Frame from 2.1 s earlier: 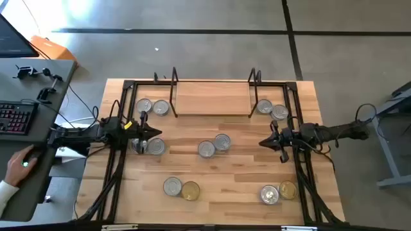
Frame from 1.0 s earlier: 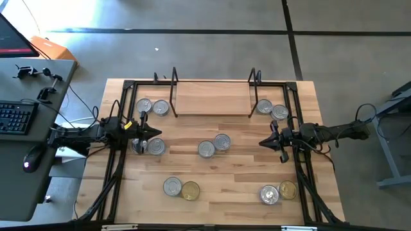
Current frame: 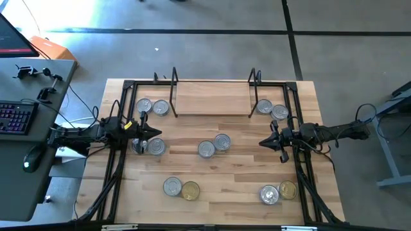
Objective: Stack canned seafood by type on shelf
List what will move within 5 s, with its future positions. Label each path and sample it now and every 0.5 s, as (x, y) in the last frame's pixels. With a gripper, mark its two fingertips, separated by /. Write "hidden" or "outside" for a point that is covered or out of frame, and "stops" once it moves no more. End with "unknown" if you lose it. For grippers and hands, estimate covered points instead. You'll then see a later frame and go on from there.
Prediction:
robot's left gripper: (162, 132)/(162, 132) (162, 132)/(162, 132) (161, 131)/(161, 131) (160, 134)/(160, 134) (160, 126)/(160, 126) (160, 122)/(161, 126) (158, 117)/(159, 123) (153, 110)/(154, 115) (154, 115)/(155, 120) (155, 123)/(155, 123) (160, 126)/(160, 126)

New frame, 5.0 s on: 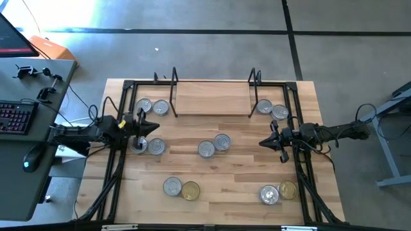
robot's left gripper: (160, 126)/(160, 126) (159, 124)/(159, 124) (159, 124)/(159, 124) (159, 124)/(159, 124) (159, 126)/(159, 126) (159, 130)/(159, 130) (158, 131)/(158, 131) (156, 134)/(156, 134) (169, 132)/(169, 132) (180, 137)/(180, 137) (183, 151)/(183, 151)

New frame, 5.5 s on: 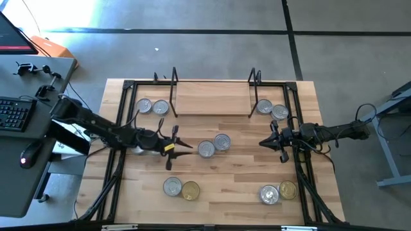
silver seafood can: (206, 150) (206, 150) (206, 150) (205, 147) (205, 143) (205, 141) (204, 140) (204, 140) (201, 140) (196, 127) (192, 105)
robot's left gripper: (194, 149)/(193, 153) (201, 151)/(199, 161) (208, 155)/(206, 162) (204, 152)/(202, 156) (202, 147)/(201, 150) (203, 145)/(201, 150) (201, 145)/(200, 148) (200, 149)/(200, 149) (198, 148)/(198, 148) (196, 133)/(196, 133) (191, 108)/(191, 108)

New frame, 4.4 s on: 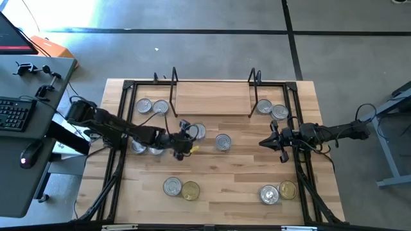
silver seafood can: (197, 132) (192, 107) (190, 101) (193, 100) (196, 101) (200, 101) hidden hidden (187, 90) stops
robot's left gripper: (196, 138)/(196, 138) (192, 112)/(192, 112) (190, 103)/(190, 103) (195, 99)/(195, 99) (198, 104)/(198, 105) (198, 104)/(198, 104) (191, 94)/(191, 94) (193, 92)/(193, 92) (200, 111)/(200, 111) (195, 142)/(195, 142) (192, 139)/(192, 139)

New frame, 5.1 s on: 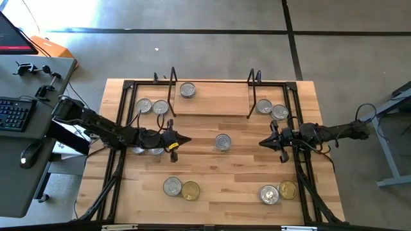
silver seafood can: (223, 142) (223, 142) (223, 142) (223, 142) (222, 142) (219, 142) (213, 146) (212, 147) (212, 149) (210, 152) (207, 149)
robot's left gripper: (192, 139)/(192, 139) (192, 140)/(192, 140) (190, 148)/(190, 148) (187, 152)/(187, 152) (187, 156)/(187, 156) (190, 154)/(190, 154) (190, 154)/(190, 154) (198, 156)/(198, 156) (203, 147)/(203, 147) (193, 143)/(193, 143) (194, 148)/(194, 148)
robot's right gripper: (259, 144)/(259, 144) (268, 134)/(268, 133) (244, 146)/(243, 145) (221, 165)/(220, 157) (227, 154)/(227, 147) (222, 157)/(222, 150) (208, 158)/(209, 151) (222, 138)/(225, 133) (221, 153)/(223, 147) (219, 167)/(217, 160) (214, 155)/(214, 153)

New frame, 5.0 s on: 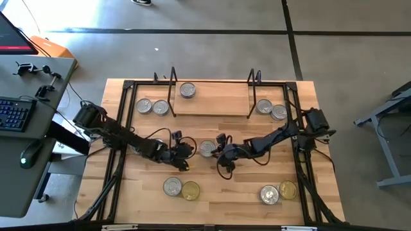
silver seafood can: (207, 149) (208, 152) (200, 153) (203, 129) (211, 99) (213, 94) stops
robot's left gripper: (194, 148)/(194, 148) (190, 151)/(190, 151) (178, 153)/(178, 153) (178, 156)/(178, 156) (178, 155)/(178, 155) (179, 155)/(179, 155) (180, 156)/(180, 156) (181, 157)/(181, 157) (182, 155)/(182, 155) (184, 157)/(184, 157) (185, 158)/(185, 158)
robot's right gripper: (214, 155)/(214, 153) (210, 161)/(210, 161) (201, 160)/(201, 160) (199, 134)/(199, 134) (209, 99)/(209, 99) (209, 101)/(209, 101) (208, 101)/(210, 97) (241, 162)/(240, 158) (265, 168)/(267, 164) (267, 134)/(269, 133) (263, 124)/(267, 119)

